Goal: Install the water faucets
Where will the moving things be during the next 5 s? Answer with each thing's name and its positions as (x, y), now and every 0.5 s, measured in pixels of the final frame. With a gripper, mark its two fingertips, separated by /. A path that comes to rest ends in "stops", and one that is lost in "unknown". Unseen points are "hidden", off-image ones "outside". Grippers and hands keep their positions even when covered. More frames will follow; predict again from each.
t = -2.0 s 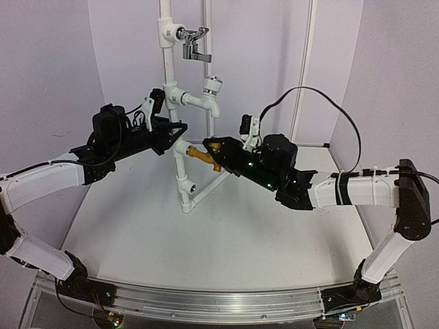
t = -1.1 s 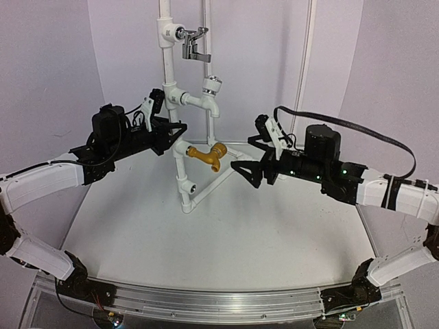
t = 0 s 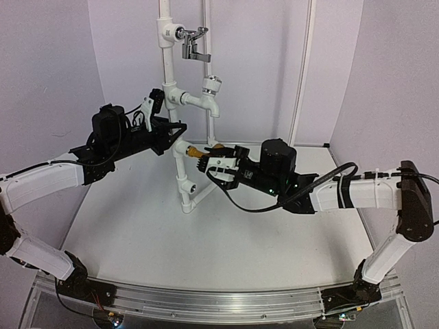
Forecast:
robot's right gripper: (200, 161)/(204, 149) (199, 156)/(205, 151) (204, 151)/(205, 156) (227, 135)/(245, 138) (227, 165)/(241, 133) (205, 189)/(203, 156) (192, 172)/(194, 157) (193, 154)/(202, 143) (203, 139)/(211, 139) (216, 138)/(217, 148) (234, 152)/(249, 168)

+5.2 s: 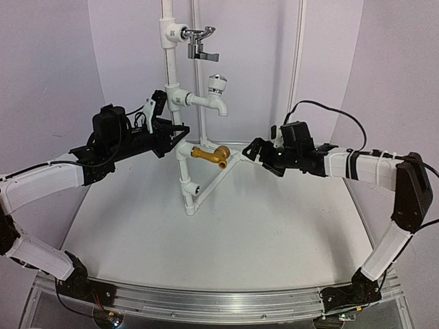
yellow faucet: (214, 156) (214, 156) (214, 156) (213, 160) (208, 161) (207, 161) (207, 161) (207, 161) (206, 160) (206, 156) (209, 151)
robot's right gripper: (242, 152)/(263, 161) (247, 161)/(263, 137) (216, 179)/(222, 147) (209, 164)/(213, 155) (204, 156)/(205, 160) (222, 154)/(242, 148) (229, 194)/(234, 156) (209, 186)/(207, 156) (196, 175)/(196, 157) (192, 162)/(201, 146) (199, 142)/(210, 139)

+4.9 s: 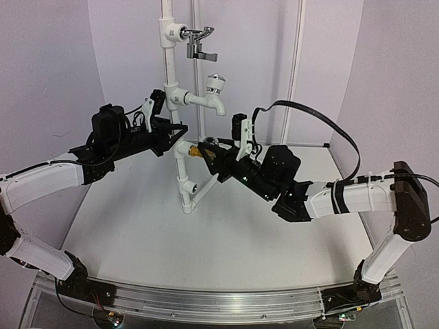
robot's right gripper: (198, 144)/(209, 139) (214, 135)/(216, 144) (213, 132)/(212, 143) (233, 148)/(248, 159) (226, 178)/(236, 147) (211, 173)/(218, 144) (206, 160)/(209, 151) (202, 156)/(205, 159) (216, 138)/(230, 141) (221, 193)/(225, 155) (203, 179)/(202, 157)

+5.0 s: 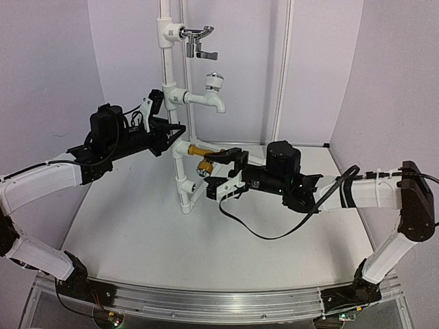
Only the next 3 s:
yellow faucet: (206, 159) (204, 154) (208, 149) stops
robot's left gripper: (181, 125)/(186, 128) (181, 124)/(185, 127) (181, 124)/(185, 127) (181, 125)/(185, 128) (178, 127)/(187, 132) (149, 134)/(167, 140) (111, 133)/(136, 132)
robot's right gripper: (203, 179)/(202, 157) (198, 161)/(203, 148) (201, 147)/(209, 142) (201, 149)/(225, 140) (278, 141)/(307, 134) (293, 151)/(325, 145) (307, 139)/(339, 136)

